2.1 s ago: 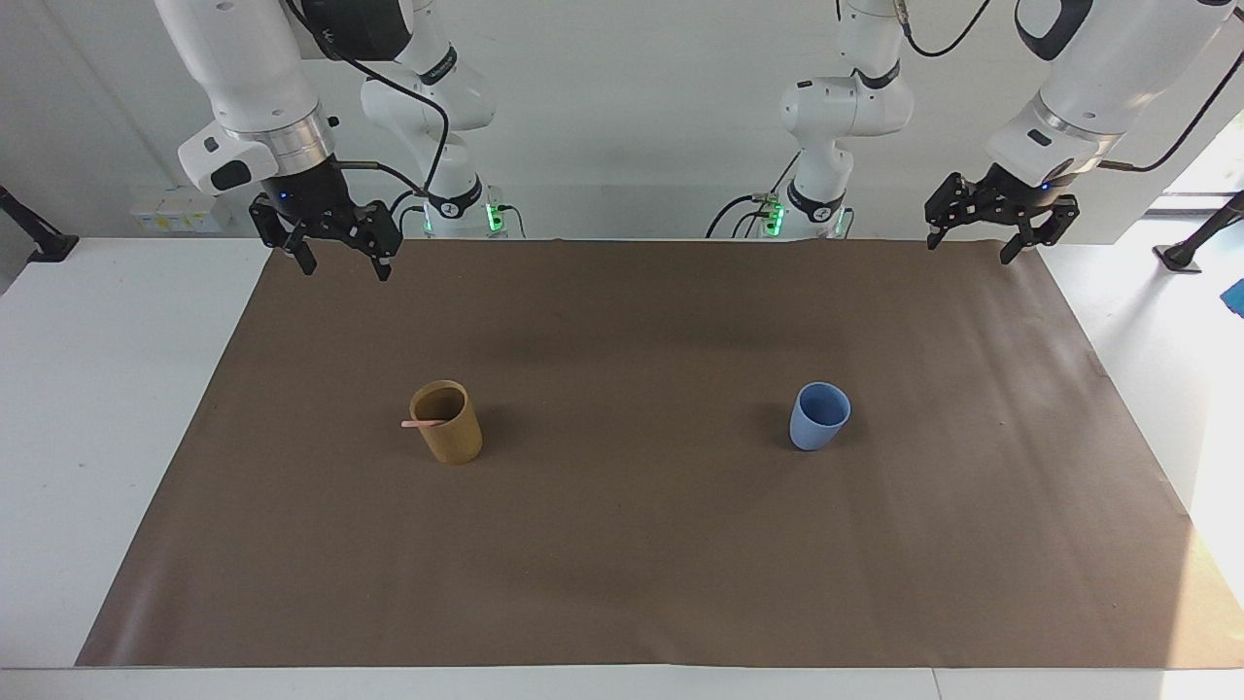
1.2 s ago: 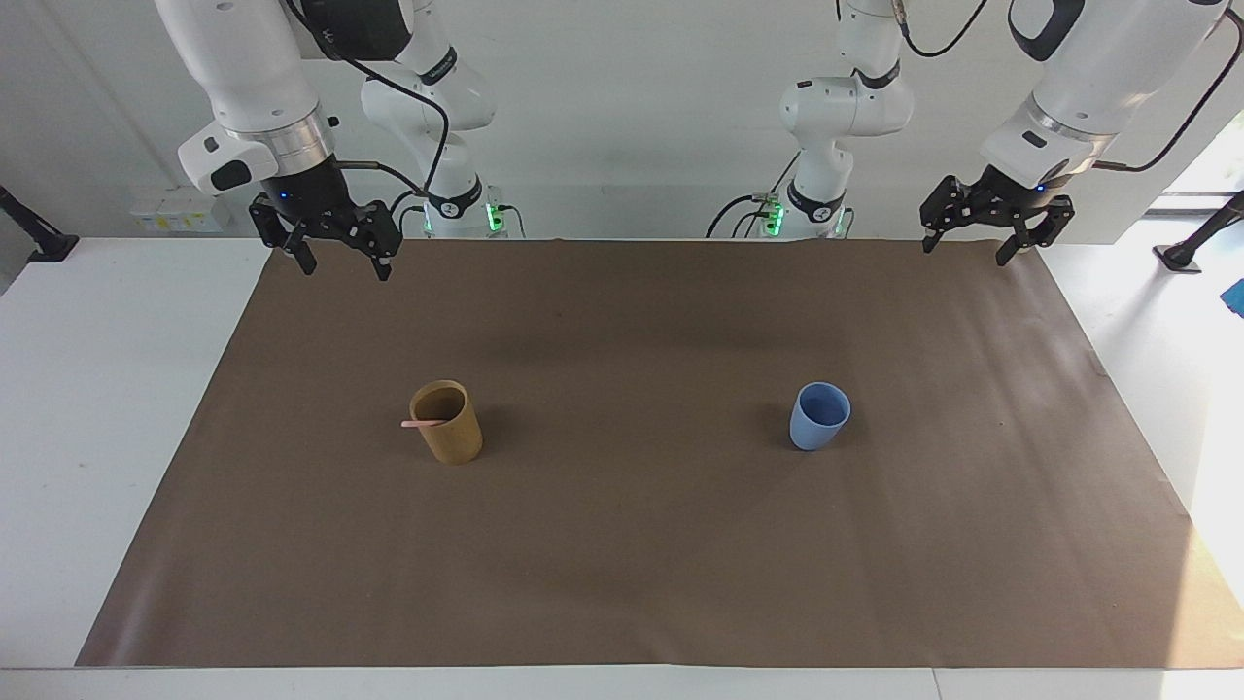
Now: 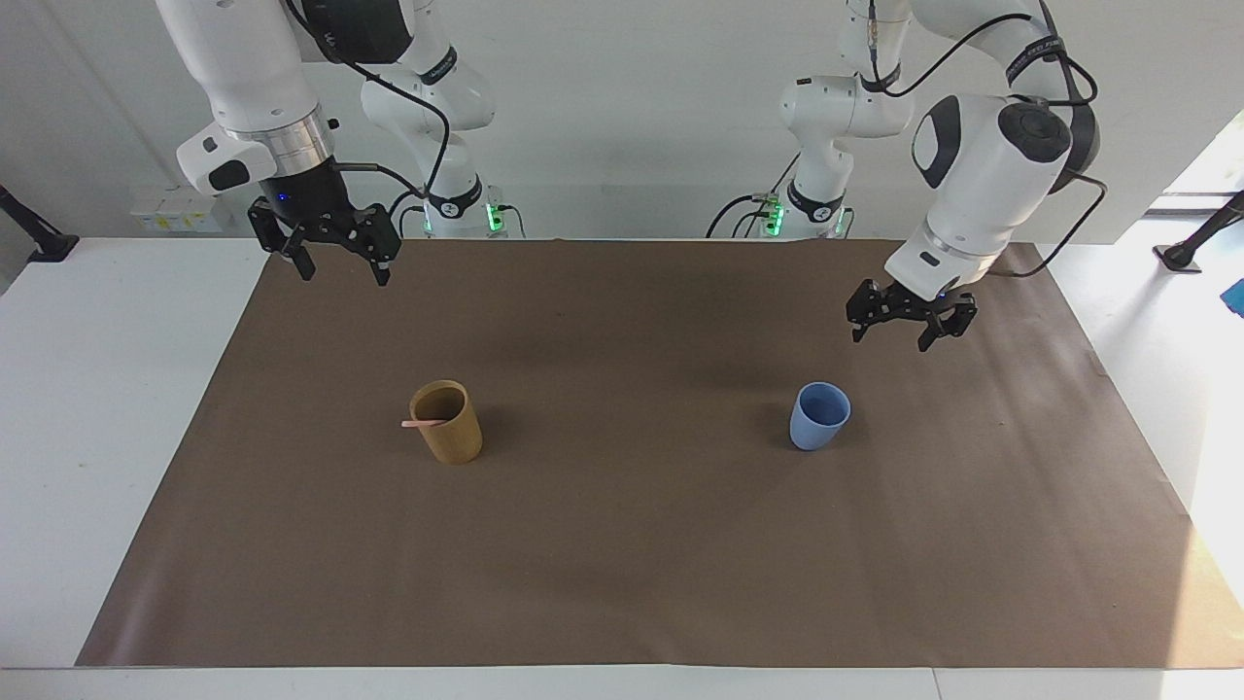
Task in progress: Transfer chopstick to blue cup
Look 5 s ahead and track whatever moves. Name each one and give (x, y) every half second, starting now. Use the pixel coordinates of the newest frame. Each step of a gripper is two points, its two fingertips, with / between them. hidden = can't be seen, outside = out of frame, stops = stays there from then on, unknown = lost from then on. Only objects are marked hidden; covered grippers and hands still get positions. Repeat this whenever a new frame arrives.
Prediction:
blue cup: (818, 416) (818, 416) (818, 416) (815, 415) (805, 406) (750, 382) (684, 378) (660, 397) (654, 406) stops
robot's left gripper: (862, 338)/(923, 346) (817, 391)/(873, 397) (820, 399)/(875, 404) (824, 410)/(856, 413) (834, 409)/(837, 409) (767, 373)/(770, 373) (703, 375)/(706, 375) (681, 396)/(684, 396) (664, 403)/(687, 405) (677, 395)/(735, 399) (825, 388)/(889, 395)
robot's right gripper: (312, 275)/(382, 280) (313, 275)/(383, 280) (314, 275)/(384, 281) (316, 276)/(385, 281) (316, 276)/(386, 281) (317, 277)/(387, 282) (319, 284)/(388, 288) (332, 359)/(401, 362) (382, 427)/(440, 429) (402, 439)/(434, 440) (412, 430)/(418, 430)

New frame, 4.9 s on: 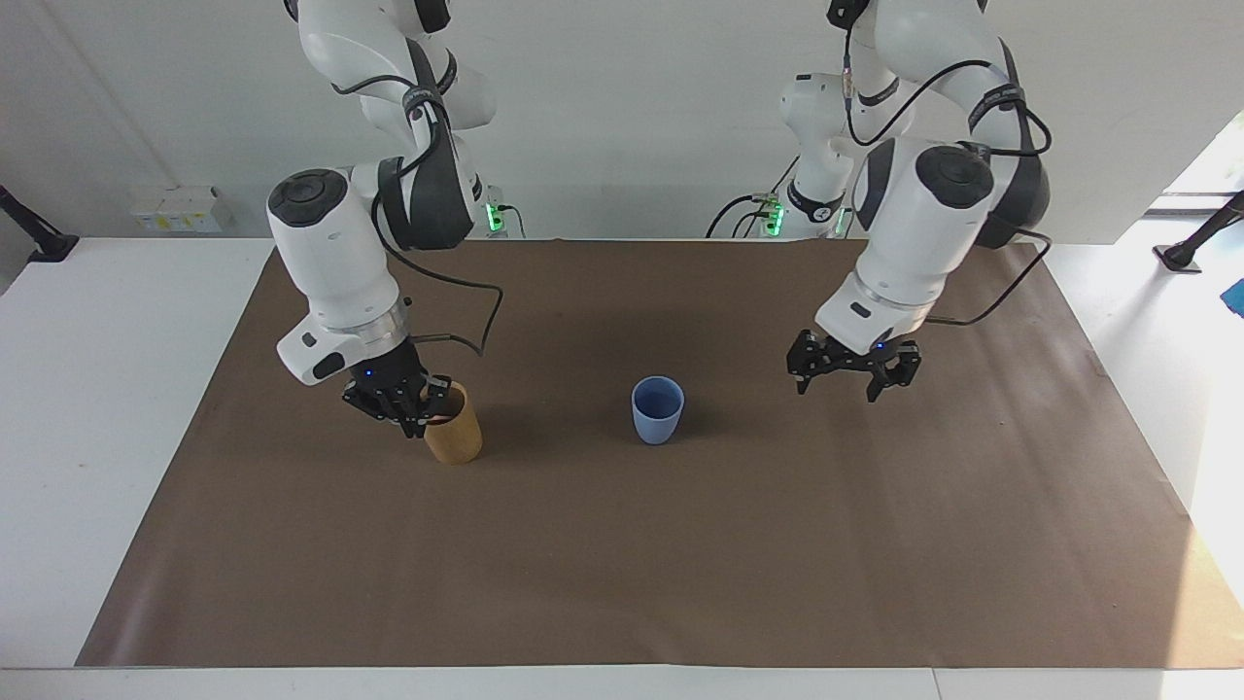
pink chopstick: hidden (422, 373) (482, 361) (586, 356) (642, 365) (653, 384) (657, 393) (654, 409) stops
robot's left gripper: (806, 390)/(870, 397) (925, 375)/(992, 385) (944, 297)/(1016, 308) (941, 263)/(1012, 273) (931, 261)/(999, 271) stops
robot's right gripper: (414, 433)/(420, 432) (388, 379)/(394, 378) (448, 340)/(455, 340) (591, 318)/(598, 317) (637, 347)/(643, 347) (649, 368)/(655, 367) (649, 382)/(661, 381) (628, 376)/(685, 369) (527, 355)/(593, 362) (359, 305)/(424, 316) (303, 253)/(371, 265)

